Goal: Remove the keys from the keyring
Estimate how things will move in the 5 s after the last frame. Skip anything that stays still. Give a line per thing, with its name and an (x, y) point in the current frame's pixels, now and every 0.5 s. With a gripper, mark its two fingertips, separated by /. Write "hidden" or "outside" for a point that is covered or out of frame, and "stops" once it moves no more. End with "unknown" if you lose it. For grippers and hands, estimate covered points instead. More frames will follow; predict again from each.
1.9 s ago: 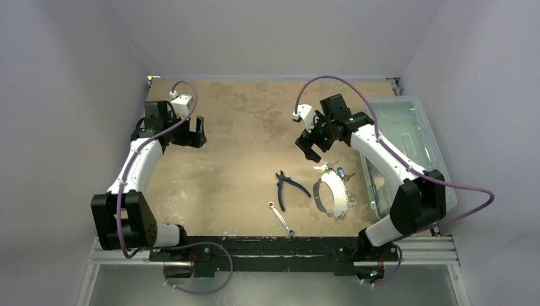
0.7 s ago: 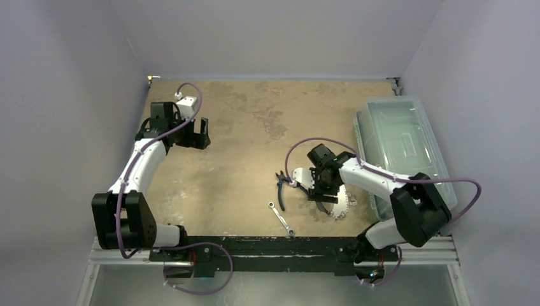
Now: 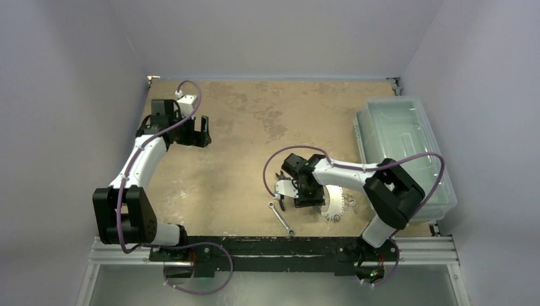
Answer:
large metal keyring with keys: (328, 196) (272, 187) (264, 179) (260, 176) (260, 176) (260, 176) (256, 179) (255, 180) (254, 181) (247, 185) (247, 185)
blue-handled pliers: (289, 187) (240, 174) (220, 170) (211, 168) stops
robot's left gripper: (188, 136)/(211, 141) (182, 134)/(205, 136) (179, 133)/(201, 132) (213, 136)/(229, 142) (242, 165)/(249, 172) (251, 180)/(256, 185) (256, 177)/(260, 182) (249, 172)/(256, 180) (239, 167)/(249, 175) stops
robot's right gripper: (317, 206)/(315, 192) (262, 198)/(262, 184) (236, 180)/(240, 168) (265, 170)/(271, 161) (277, 168)/(285, 163) (274, 168)/(283, 166) (271, 176)/(275, 177) (274, 168)/(282, 169) (268, 172)/(277, 174) (263, 178)/(265, 180) (268, 168)/(272, 166)

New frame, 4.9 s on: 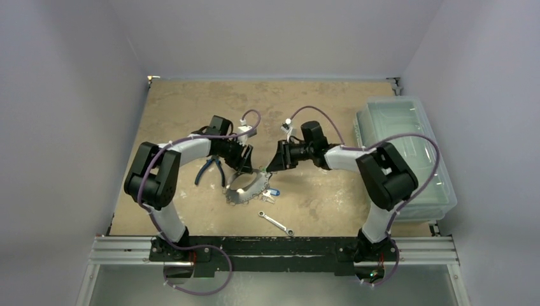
large metal keyring with keys: (247, 185) (247, 186) (246, 186) (244, 183) (248, 180) (251, 176) (252, 173) (252, 172) (252, 172) (255, 167) (252, 177)
robot's left gripper: (245, 166)/(252, 172) (221, 146)/(232, 152) (218, 142)/(229, 149) (217, 142)/(229, 149) (219, 146)/(231, 153) (234, 158)/(244, 167) (236, 160)/(248, 172) (246, 170)/(257, 187) (244, 173)/(249, 181) (248, 168)/(249, 169) (247, 173)/(247, 174)
robot's right gripper: (266, 170)/(270, 169) (267, 189)/(274, 182) (261, 194)/(268, 183) (265, 186)/(266, 184) (267, 180)/(267, 180) (265, 173)/(265, 173) (265, 169)/(265, 169) (264, 169)/(264, 169) (264, 168)/(264, 168) (267, 163)/(271, 161) (271, 162)/(276, 147)

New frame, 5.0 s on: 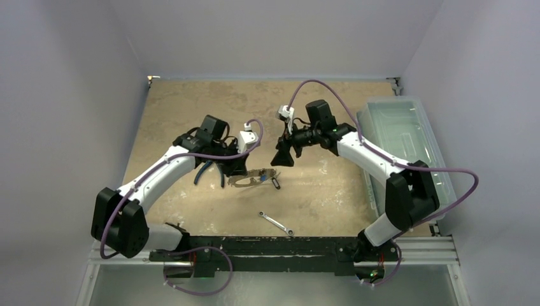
large metal keyring with keys: (251, 178) (251, 180) (252, 180) (255, 173) (253, 159) (252, 158) (251, 160) (258, 165) (243, 170) (250, 173) (253, 178)
robot's left gripper: (247, 172)/(248, 174) (249, 175)/(250, 176) (249, 170)/(249, 172) (233, 141)/(242, 153) (236, 144)/(243, 155) (245, 147)/(252, 156) (252, 150)/(254, 152) (250, 150)/(251, 151) (247, 157)/(247, 158) (250, 165)/(250, 166) (251, 163)/(250, 164)
robot's right gripper: (271, 163)/(276, 148) (266, 187)/(267, 172) (263, 182)/(262, 177) (262, 176)/(263, 176) (260, 159)/(260, 159) (257, 159)/(257, 159) (256, 160)/(256, 159) (258, 166)/(262, 161) (268, 159)/(270, 151) (268, 159)/(269, 153) (263, 161)/(263, 156)

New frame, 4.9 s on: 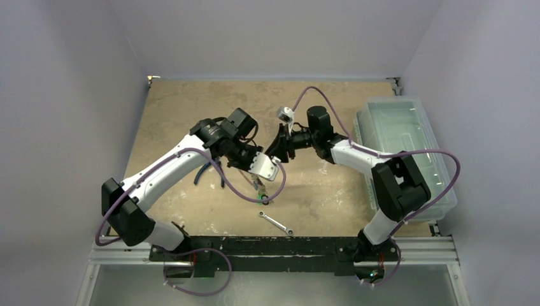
robot's left gripper: (251, 164)/(250, 165) (249, 164)/(248, 166) (253, 160)/(252, 161) (253, 161)/(253, 162) (254, 162)/(253, 163) (254, 162)/(253, 164) (254, 163)/(253, 164) (249, 167)/(248, 168) (248, 171)/(247, 173) (248, 174)/(248, 175) (247, 176)/(246, 177)
robot's right gripper: (264, 160)/(264, 154) (258, 169)/(258, 162) (254, 169)/(253, 161) (259, 164)/(257, 155) (256, 169)/(254, 161) (255, 167)/(254, 162) (256, 168)/(254, 162) (254, 165)/(254, 165) (254, 168)/(254, 168) (254, 170)/(254, 170) (256, 173)/(255, 172)

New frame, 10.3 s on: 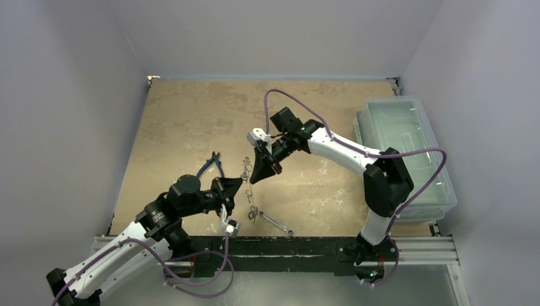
robot's left gripper: (243, 180)/(242, 181) (243, 181)/(243, 182) (245, 180)/(244, 181) (243, 180)/(243, 182) (243, 180)/(242, 181) (243, 178)/(243, 180) (240, 177)/(239, 178) (240, 172)/(240, 173) (240, 169)/(240, 170) (241, 172)/(241, 173) (242, 173)/(242, 175)
robot's right gripper: (251, 182)/(251, 181) (250, 181)/(250, 181) (252, 183)/(252, 183) (252, 186)/(251, 186) (251, 187)/(251, 186) (251, 186)/(251, 186) (250, 185)/(249, 185) (252, 190)/(252, 190) (256, 186)/(254, 183) (256, 175)/(249, 160) (251, 181)/(244, 171)

